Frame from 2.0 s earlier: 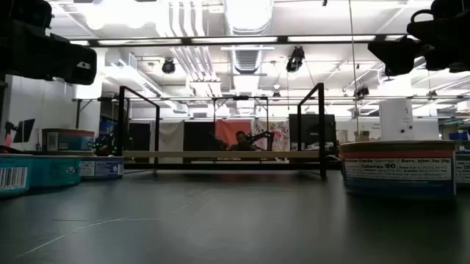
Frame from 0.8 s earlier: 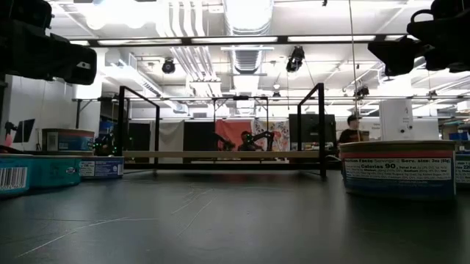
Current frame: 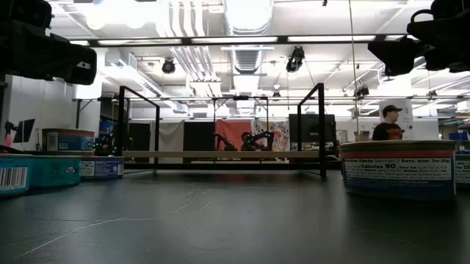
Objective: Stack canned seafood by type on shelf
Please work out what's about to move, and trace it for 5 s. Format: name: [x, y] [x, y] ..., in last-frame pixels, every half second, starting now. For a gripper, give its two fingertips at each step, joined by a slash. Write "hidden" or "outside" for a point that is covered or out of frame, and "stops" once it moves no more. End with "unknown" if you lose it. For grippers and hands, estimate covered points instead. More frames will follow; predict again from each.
left gripper: [93, 78]/[94, 56] [93, 77]/[94, 55] [91, 67]/[93, 46] [90, 50]/[90, 33] [93, 45]/[94, 29] [101, 46]/[102, 30] [108, 47]/[109, 32] [128, 49]/[126, 34] [151, 50]/[145, 37] [167, 49]/[159, 36] [170, 43]/[165, 32]
right gripper: [368, 46]/[408, 28] [368, 46]/[408, 28] [367, 42]/[409, 20] [367, 34]/[411, 6] [358, 35]/[401, 0] [345, 41]/[385, 1] [332, 48]/[368, 2] [340, 58]/[371, 8] [354, 68]/[379, 14] [362, 74]/[383, 18] [360, 74]/[382, 17]

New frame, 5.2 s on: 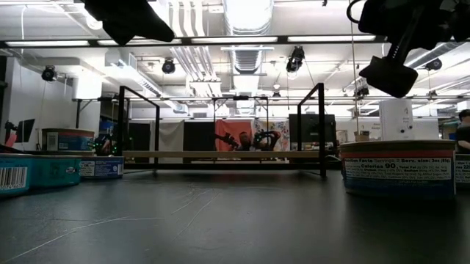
left gripper: [172, 40]/[167, 31] [174, 41]/[169, 32] [174, 40]/[171, 31] [175, 40]/[171, 31] [176, 43]/[173, 34] [181, 50]/[179, 43] [186, 53]/[185, 47] [188, 52]/[187, 46] [189, 49]/[189, 42] stops
right gripper: [359, 73]/[381, 17] [353, 80]/[369, 25] [352, 91]/[359, 52] [364, 109]/[367, 92] [380, 130]/[382, 126] [381, 135]/[384, 133] [375, 133]/[378, 133] [370, 140]/[373, 140] [367, 151]/[370, 151] [366, 158]/[370, 158] [360, 160]/[364, 160]

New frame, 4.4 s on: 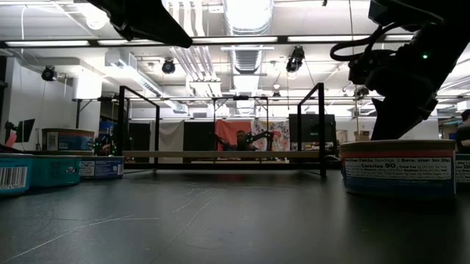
right gripper: [367, 158]/[371, 158] [361, 159]/[365, 159] [356, 161]/[359, 161] [346, 163]/[350, 163] [321, 165]/[325, 165] [295, 167]/[300, 167] [292, 128]/[296, 130] [332, 145]/[335, 146] [328, 149]/[331, 151] [325, 141]/[329, 144] [331, 150]/[335, 154]

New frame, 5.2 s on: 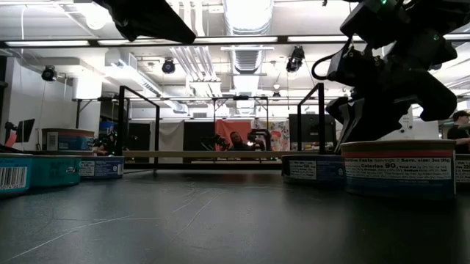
dark blue seafood can: [314, 169] [340, 154] [346, 150] [347, 150] [347, 150] [347, 150] [347, 150] [347, 150] [347, 150] [342, 141] [289, 107]
left gripper: [193, 43]/[194, 37] [193, 43]/[194, 37] [193, 43]/[194, 37] [193, 44]/[193, 37] [185, 53]/[186, 47] [160, 50]/[160, 45] [137, 36]/[136, 30] [132, 19]/[131, 13] [131, 12]/[130, 7] outside outside
right gripper: [333, 153]/[338, 157] [354, 160]/[360, 164] [367, 153]/[372, 156] [356, 117]/[360, 119] [364, 91]/[368, 93] [347, 75]/[362, 80] [324, 79]/[357, 86] [322, 117]/[358, 118] [326, 144]/[356, 137] [333, 128]/[351, 120] [286, 100]/[295, 95]

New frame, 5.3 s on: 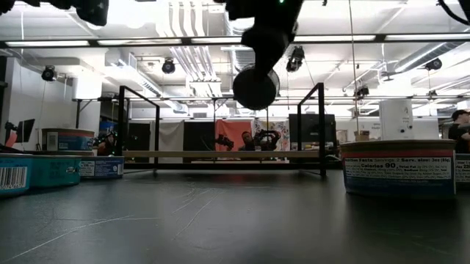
dark blue seafood can: [256, 87] [246, 122] [246, 123] [247, 129] [250, 134] [253, 137] [255, 142] [255, 142] [255, 142] [259, 142] [269, 142]
right gripper: [258, 84]/[261, 79] [248, 119]/[249, 115] [248, 120]/[250, 116] [249, 127]/[250, 122] [249, 136]/[253, 128] [249, 133]/[254, 126] [247, 123]/[251, 121] [243, 116]/[246, 115] [245, 127]/[248, 125] [251, 134]/[254, 132] [262, 136]/[265, 134]

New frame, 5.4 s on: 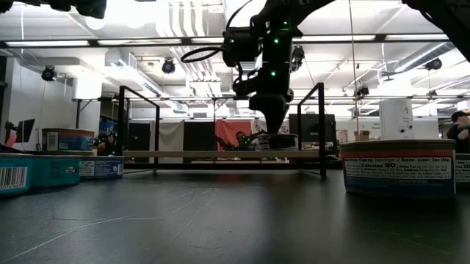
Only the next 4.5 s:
dark blue seafood can: [278, 142] [287, 142] stops
left gripper: [100, 18]/[104, 9] [100, 18]/[104, 9] [100, 18]/[104, 9] [104, 27]/[106, 18] [94, 49]/[98, 43] [85, 72]/[90, 68] [78, 95]/[84, 92] [76, 128]/[82, 124] [77, 149]/[80, 143] [81, 161]/[81, 153]
right gripper: [272, 137]/[275, 136] [281, 137]/[284, 136] [282, 133]/[284, 131] [270, 56]/[273, 54] [286, 53]/[289, 54] [301, 51]/[304, 54] [306, 54]/[309, 58] [301, 50]/[305, 54] [298, 48]/[302, 52] [297, 47]/[301, 51]

